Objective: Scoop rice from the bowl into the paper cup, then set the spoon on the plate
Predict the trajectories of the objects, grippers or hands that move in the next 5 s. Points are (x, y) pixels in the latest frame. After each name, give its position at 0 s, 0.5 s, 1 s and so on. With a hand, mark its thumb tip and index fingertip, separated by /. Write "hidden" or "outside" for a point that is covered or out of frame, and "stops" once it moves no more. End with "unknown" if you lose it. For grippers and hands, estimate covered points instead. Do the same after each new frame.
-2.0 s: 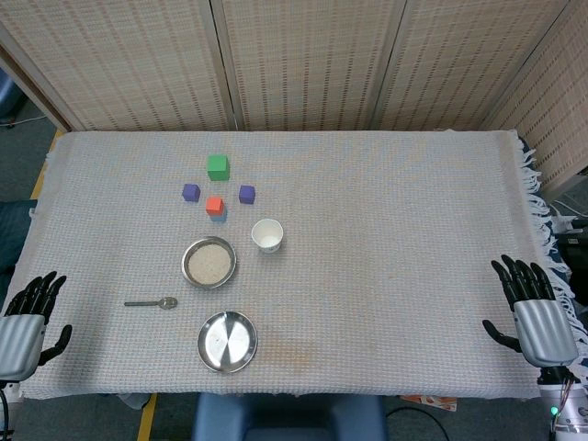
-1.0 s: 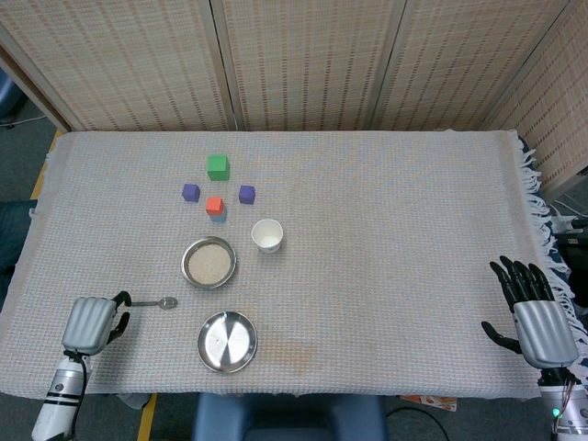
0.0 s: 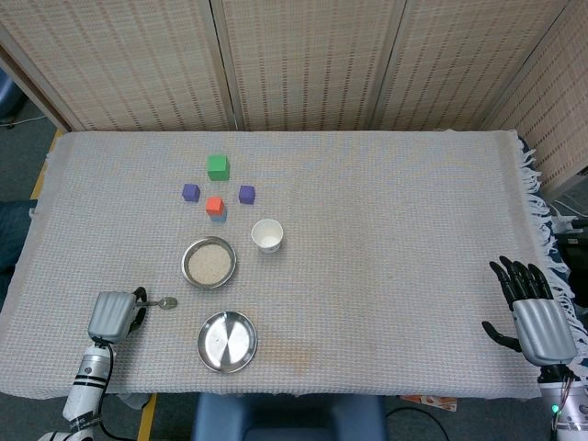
metal spoon: (153, 303) (152, 303) (152, 305) (152, 304) (151, 305) (150, 292) (157, 268) (177, 255) (182, 256) (187, 260) (185, 260)
left robot hand: (144, 308)/(144, 300) (143, 308)/(144, 299) (143, 307)/(143, 301) (143, 306)/(142, 300) (143, 307)/(142, 302) (139, 296)/(139, 288) (145, 270)/(148, 259) (173, 256)/(177, 247) (185, 257)/(190, 250) (189, 260)/(196, 254) (182, 260)/(186, 251)

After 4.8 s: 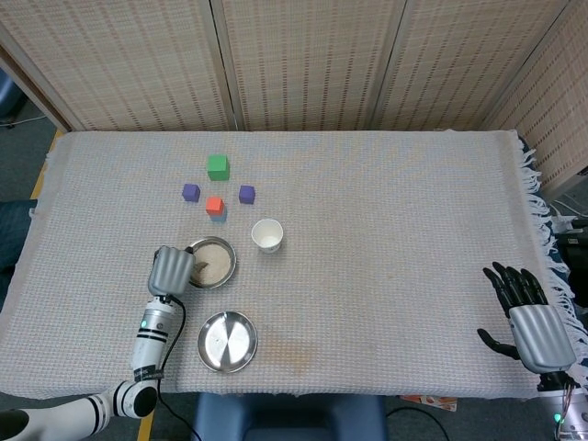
metal spoon: (185, 262) (185, 258) (189, 256) (204, 246) (227, 233) (246, 225) (242, 228) (244, 228) (246, 228) (249, 233) (243, 253)
left robot hand: (185, 261)/(190, 252) (177, 260)/(180, 250) (178, 259)/(179, 250) (192, 248)/(192, 241) (215, 235)/(215, 228) (236, 227)/(236, 220) (235, 230)/(238, 220) (245, 227)/(249, 216) (250, 228)/(256, 221) (254, 233)/(259, 226) (235, 252)/(240, 240)
right robot hand: (479, 330)/(484, 269) (479, 329)/(484, 269) (477, 331)/(482, 269) (477, 331)/(482, 270) (481, 330)/(487, 269) (487, 328)/(494, 266) (490, 328)/(499, 266) (492, 330)/(501, 267) (491, 333)/(501, 270) (490, 334)/(498, 271) (482, 341)/(488, 278)

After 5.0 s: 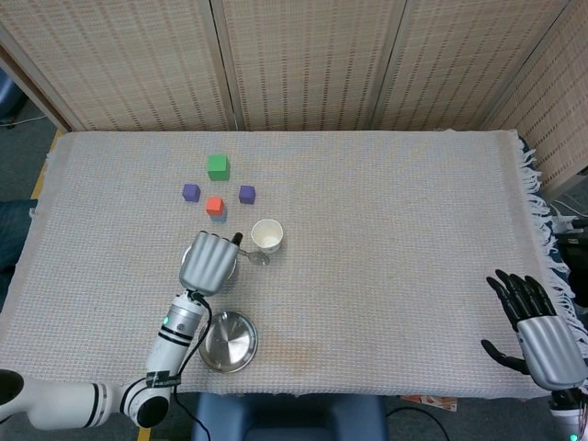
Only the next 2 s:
metal spoon: (243, 253) (229, 306) (223, 340) stops
left robot hand: (235, 252)/(240, 240) (217, 304)/(221, 293) (208, 337)/(216, 322) (209, 338)/(224, 307) (206, 336)/(226, 290)

